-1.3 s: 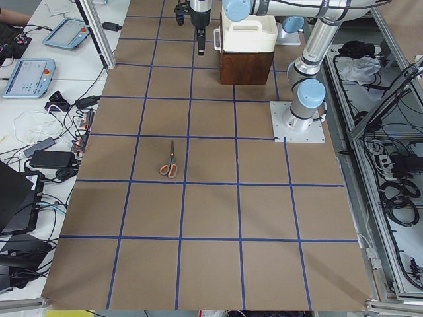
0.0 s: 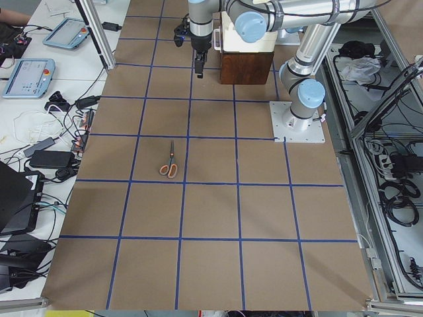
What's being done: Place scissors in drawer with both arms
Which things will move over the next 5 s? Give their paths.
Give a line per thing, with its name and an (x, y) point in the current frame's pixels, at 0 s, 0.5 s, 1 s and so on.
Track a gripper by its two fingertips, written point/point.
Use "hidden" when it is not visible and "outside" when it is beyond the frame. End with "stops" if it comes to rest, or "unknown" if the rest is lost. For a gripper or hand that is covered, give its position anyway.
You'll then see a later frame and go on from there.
wooden drawer with white handle: (235, 44) (235, 44) (235, 44) (235, 44) (235, 44) (235, 44) (235, 44) (234, 44) (231, 44) (225, 44) (218, 44)
robot's left gripper: (200, 76)/(204, 61) (192, 124)/(202, 109) (179, 155)/(196, 144) (169, 165)/(188, 160) (165, 165)/(182, 162) (162, 163)/(179, 162) (162, 161)/(179, 160) (162, 162)/(178, 161) (165, 162)/(176, 162) (167, 162)/(173, 162) (166, 161)/(172, 161)
robot's right gripper: (203, 9)/(195, 2) (210, 27)/(197, 27) (212, 33)/(198, 38) (214, 39)/(203, 44) (215, 39)/(204, 44) (218, 39)/(207, 45) (219, 41)/(208, 46) (217, 44)/(208, 48) (212, 45)/(204, 49) (205, 46)/(198, 49) (199, 43)/(191, 46)

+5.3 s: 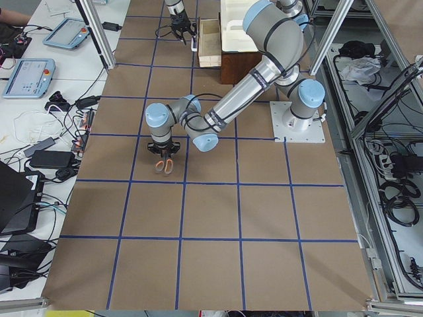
orange-handled scissors: (165, 159) (163, 147) (160, 134) (158, 123) (157, 118) (160, 106) (168, 88) (180, 70) (192, 51) (200, 40) (204, 42)
wooden drawer with white handle: (213, 44) (210, 44) (207, 44) stops
robot's left gripper: (163, 156)/(170, 156) (159, 141)/(166, 141) (159, 128)/(166, 128) (157, 119)/(165, 120) (157, 114)/(164, 114) (159, 106)/(166, 107) (167, 80)/(174, 80) (178, 56)/(184, 56) (189, 43)/(195, 41) (198, 41)/(203, 40) (201, 44)/(206, 42)
robot's right gripper: (195, 44)/(187, 46) (190, 46)/(182, 48) (186, 47)/(178, 49) (185, 47)/(175, 49) (184, 30)/(168, 29) outside outside outside outside stops

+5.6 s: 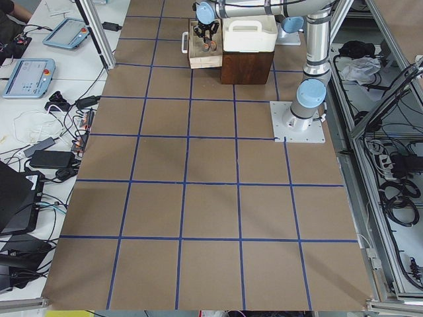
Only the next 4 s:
robot's left gripper: (205, 43)/(210, 41) (204, 43)/(212, 40) (197, 39)/(207, 36) (180, 41)/(191, 35) (178, 57)/(187, 47) (186, 56)/(189, 45) (194, 49)/(196, 37) (198, 43)/(199, 29) (199, 42)/(200, 28)

